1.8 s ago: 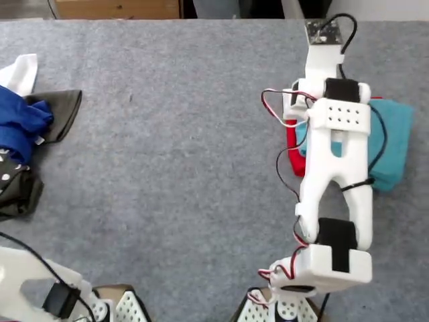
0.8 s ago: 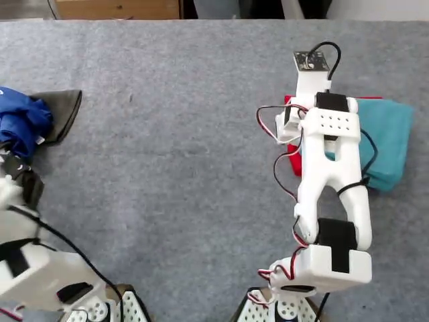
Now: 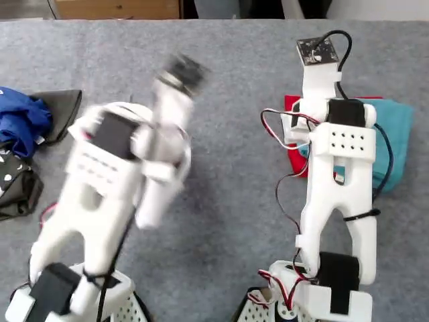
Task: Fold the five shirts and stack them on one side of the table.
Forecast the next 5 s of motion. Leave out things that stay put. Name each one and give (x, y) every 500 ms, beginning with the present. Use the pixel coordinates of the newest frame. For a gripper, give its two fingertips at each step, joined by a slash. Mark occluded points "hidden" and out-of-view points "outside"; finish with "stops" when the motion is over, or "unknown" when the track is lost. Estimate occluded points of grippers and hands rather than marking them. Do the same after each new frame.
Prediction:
white T-shirt: (146, 161) (156, 198) (156, 195) (157, 198) (181, 180) (205, 161) (229, 143) (235, 140) (237, 140) (233, 135) (225, 121)
left gripper: (154, 160)/(160, 162) (184, 263)/(206, 247) (85, 212)/(98, 184) (47, 217)/(56, 199) (84, 225)/(95, 214) (121, 232)/(135, 229) (158, 240)/(174, 244) (179, 232)/(195, 236) (198, 236)/(208, 239) (189, 214)/(193, 217) (137, 150)/(142, 153)
right gripper: (300, 138)/(324, 139) (286, 123)/(307, 124) (175, 143)/(191, 135) (132, 153)/(147, 143) (181, 133)/(193, 127) (230, 114)/(239, 111) (279, 94)/(286, 95) (286, 93)/(292, 93) (287, 93)/(294, 93) (289, 85)/(296, 86) (294, 66)/(301, 66)

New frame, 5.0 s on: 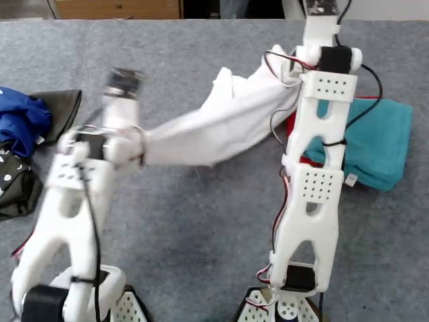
white T-shirt: (225, 121) (191, 142) (189, 188) (184, 203) (185, 203) (186, 203) (186, 203) (186, 203) (189, 195) (206, 158) (214, 154)
left gripper: (137, 150)/(142, 153) (74, 138)/(80, 138) (59, 178)/(64, 177) (44, 195)/(49, 195) (51, 205)/(57, 204) (54, 209)/(60, 208) (54, 210)/(60, 209) (54, 211)/(60, 209) (55, 189)/(61, 188) (86, 133)/(95, 131) (98, 123)/(117, 116)
right gripper: (294, 66)/(301, 66) (252, 119)/(259, 117) (239, 183)/(247, 179) (223, 159)/(245, 149) (190, 139)/(208, 131) (177, 132)/(191, 126) (178, 133)/(189, 129) (179, 135)/(186, 131) (194, 118)/(201, 115) (257, 55)/(265, 54) (274, 48)/(281, 48)

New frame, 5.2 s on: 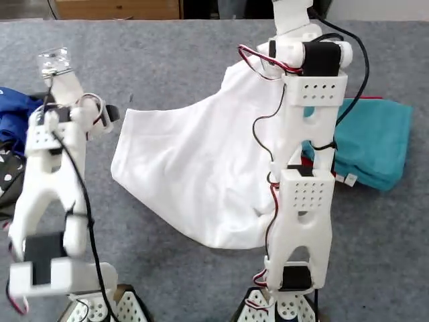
white T-shirt: (214, 154) (214, 154) (217, 161) (220, 166) (219, 166) (219, 166) (219, 166) (219, 166) (216, 164) (209, 144) (208, 97)
left gripper: (98, 123)/(118, 114) (113, 145)/(130, 141) (116, 169)/(131, 167) (116, 186)/(131, 183) (116, 141)/(136, 136) (115, 138)/(138, 137) (116, 138)/(144, 137) (119, 142)/(145, 142) (123, 141)/(132, 141) (115, 101)/(122, 99) (58, 25)/(65, 26)
right gripper: (273, 48)/(281, 48) (273, 48)/(281, 48) (275, 54)/(283, 53) (275, 60)/(282, 59) (273, 63)/(281, 62) (273, 63)/(281, 62) (273, 63)/(281, 62) (273, 63)/(281, 62) (271, 63)/(279, 62) (261, 40)/(269, 38) (308, 5)/(321, 3)

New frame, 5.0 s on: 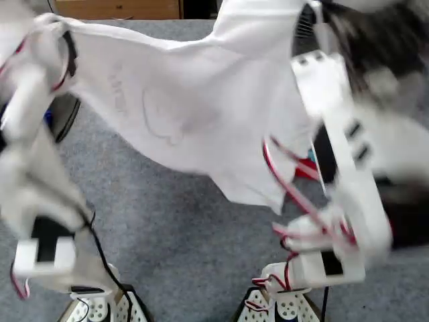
white T-shirt: (208, 97) (203, 133) (187, 158) (174, 143) (175, 149) (184, 175) (180, 184) (175, 179) (190, 151) (219, 169) (167, 184)
left gripper: (58, 25)/(65, 26) (34, 85)/(42, 84) (28, 115)/(36, 113) (49, 66)/(56, 64) (63, 90)/(70, 89) (82, 147)/(88, 146) (84, 190)/(90, 188) (44, 140)/(51, 140) (7, 123)/(9, 122) (0, 160)/(0, 157) (23, 103)/(29, 100)
right gripper: (308, 5)/(321, 3) (333, 8)/(349, 7) (300, 4)/(318, 2) (234, 2)/(243, 0) (238, 12)/(247, 10) (256, 90)/(263, 89) (269, 131)/(277, 129) (284, 121)/(293, 119) (363, 52)/(380, 54) (420, 49)/(424, 52) (311, 10)/(337, 11)

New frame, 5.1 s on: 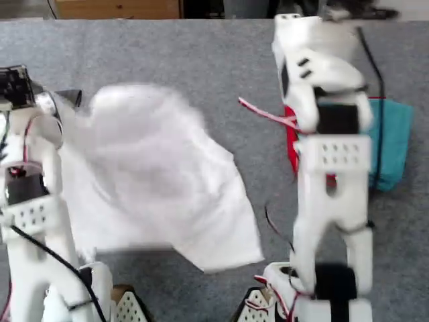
white T-shirt: (152, 186) (145, 174) (144, 173) (147, 176) (166, 189) (173, 199) (173, 199) (173, 201) stops
left gripper: (29, 86)/(36, 84) (34, 100)/(41, 98) (35, 148)/(41, 146) (34, 177)/(40, 175) (45, 183)/(51, 182) (47, 186)/(53, 184) stops
right gripper: (282, 0)/(314, 0) (217, 78)/(243, 72) (187, 138)/(207, 134) (214, 168)/(222, 164) (261, 197)/(267, 193) (268, 209)/(278, 204) (229, 164)/(248, 158) (219, 172)/(229, 166) (237, 184)/(246, 180) (202, 147)/(217, 141) (180, 134)/(198, 127)

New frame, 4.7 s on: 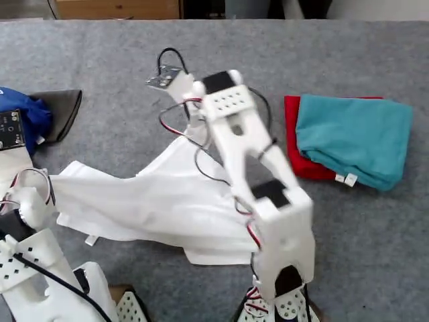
white T-shirt: (173, 204) (173, 204) (173, 204) (171, 197) (178, 165) (191, 121) (191, 145) (172, 139) (167, 139) (169, 151) (170, 165)
left gripper: (47, 185)/(53, 184) (48, 187)/(54, 186) (49, 188)/(55, 187) (42, 178)/(48, 176) (23, 144)/(28, 142) (0, 98)/(1, 97) (0, 113)/(4, 111) (20, 82)/(26, 81) (50, 89)/(57, 87) (60, 119)/(67, 117) (64, 150)/(73, 149)
right gripper: (188, 131)/(206, 125) (174, 136)/(193, 128) (172, 139)/(184, 133) (176, 124)/(183, 120) (235, 75)/(247, 73) (331, 12)/(349, 11) (328, 3)/(345, 3) (264, 4)/(276, 2) (234, 27)/(243, 24) (241, 74)/(253, 71) (253, 126)/(270, 123)

